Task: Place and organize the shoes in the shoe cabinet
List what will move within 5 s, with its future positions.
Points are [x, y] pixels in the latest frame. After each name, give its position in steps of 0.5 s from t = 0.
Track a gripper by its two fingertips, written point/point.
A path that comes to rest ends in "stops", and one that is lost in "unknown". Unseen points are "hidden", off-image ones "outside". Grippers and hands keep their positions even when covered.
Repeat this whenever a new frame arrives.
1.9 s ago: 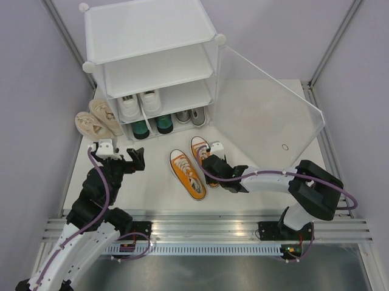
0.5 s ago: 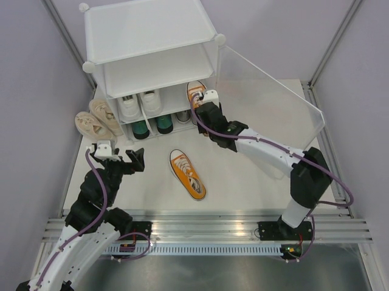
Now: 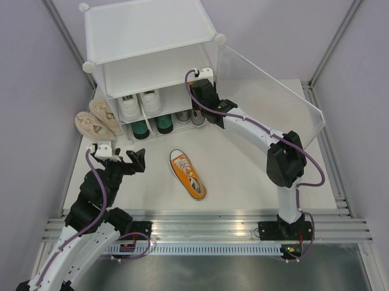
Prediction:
orange sneaker: [198, 94] [196, 88] [196, 87] [196, 87] [196, 87] [196, 87] [196, 86] stops
robot's right gripper: [197, 100]/[208, 98] [197, 97]/[208, 96] [190, 94]/[207, 92] [192, 94]/[210, 92] [203, 100]/[213, 99] [209, 113]/[211, 112] [200, 108]/[202, 108] [199, 102]/[202, 102] [196, 106]/[203, 105] [188, 150]/[205, 141] [190, 193]/[207, 182]

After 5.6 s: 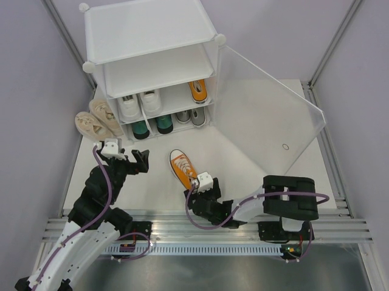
orange sneaker: [188, 175] [188, 176] [187, 177] [188, 178] [190, 178] [183, 183] [181, 185] stops
robot's right gripper: [187, 193]/[206, 185] [186, 191]/[199, 186] [188, 193]/[201, 187] [188, 192]/[201, 185] [190, 190]/[203, 183] [183, 192]/[195, 183] [180, 199]/[196, 186] [176, 195]/[191, 182] [176, 191]/[187, 183] [178, 190]/[187, 182] [176, 194]/[189, 183]

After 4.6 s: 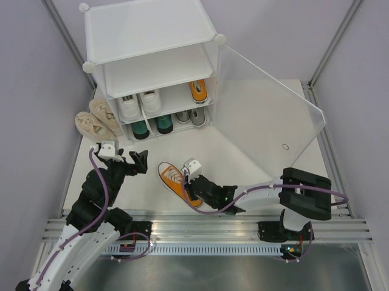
orange sneaker: [179, 184] [179, 185] [179, 185] [184, 171] [186, 149] [180, 120] [177, 100] stops
robot's right gripper: [184, 185]/[184, 185] [174, 195]/[189, 182] [172, 196]/[186, 184] [180, 188]/[188, 181] [182, 147]/[193, 142] [178, 112]/[190, 109] [173, 103]/[184, 100] [170, 98]/[188, 93] [172, 98]/[190, 94] [173, 96]/[191, 92] [174, 107]/[192, 102]

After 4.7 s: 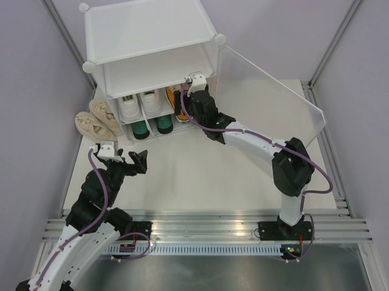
orange sneaker: [177, 99] [177, 98] [177, 98] [177, 96] [177, 93] [177, 90] stops
robot's right gripper: [175, 101]/[193, 97] [175, 115]/[192, 109] [176, 122]/[193, 116] [180, 120]/[192, 116] [178, 114]/[191, 110] [177, 108]/[190, 104] [178, 108]/[190, 105] [178, 108]/[190, 104] [174, 107]/[191, 103] [184, 111]/[201, 108] [190, 99]/[196, 98]

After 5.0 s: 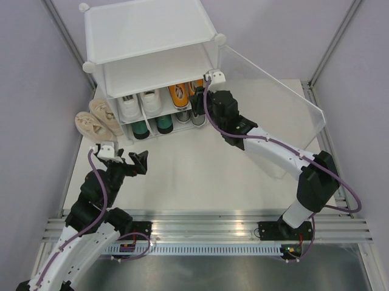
translucent cabinet door: [265, 113] [265, 113] [265, 113] [265, 113] [265, 113] [265, 113] [267, 110] [273, 102] stops
robot's left gripper: [124, 149]/[146, 150] [123, 149]/[146, 150] [123, 149]/[145, 150] [114, 149]/[137, 147] [105, 153]/[128, 146] [86, 159]/[103, 143] [84, 158]/[94, 139] [86, 135]/[95, 118] [93, 129]/[101, 115] [95, 124]/[105, 112] [97, 129]/[108, 117]
robot's right gripper: [190, 96]/[196, 95] [190, 64]/[196, 63] [186, 71]/[195, 70] [192, 84]/[206, 80] [207, 121]/[220, 116] [212, 125]/[227, 121] [219, 121]/[233, 119] [228, 119]/[241, 119] stops

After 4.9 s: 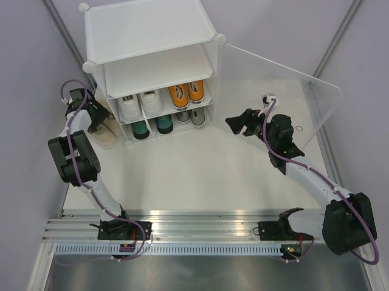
beige sneaker: [95, 130] [95, 130] [95, 130] [91, 145] [93, 161] [107, 171] [127, 176] [155, 171] [181, 168] [199, 172] [199, 172]
beige sneaker: [107, 118] [107, 118] [107, 118] [106, 132] [104, 146] [118, 154] [140, 159] [172, 161] [202, 163] [221, 163] [221, 163]
robot's left gripper: [97, 129]/[108, 117] [102, 129]/[108, 122] [104, 126]/[104, 126] [99, 141]/[99, 141] [97, 155]/[97, 155] [111, 163]/[111, 163] [133, 169]/[133, 169] [158, 171]/[158, 171] [194, 162]/[194, 162] [213, 157]/[230, 152] [166, 134]/[189, 133]
robot's right gripper: [227, 120]/[239, 118] [227, 120]/[239, 119] [227, 121]/[239, 120] [228, 122]/[240, 120] [232, 122]/[244, 121] [237, 123]/[251, 123] [243, 120]/[257, 121] [245, 113]/[261, 114] [249, 113]/[265, 113] [250, 118]/[266, 118] [231, 147]/[249, 142]

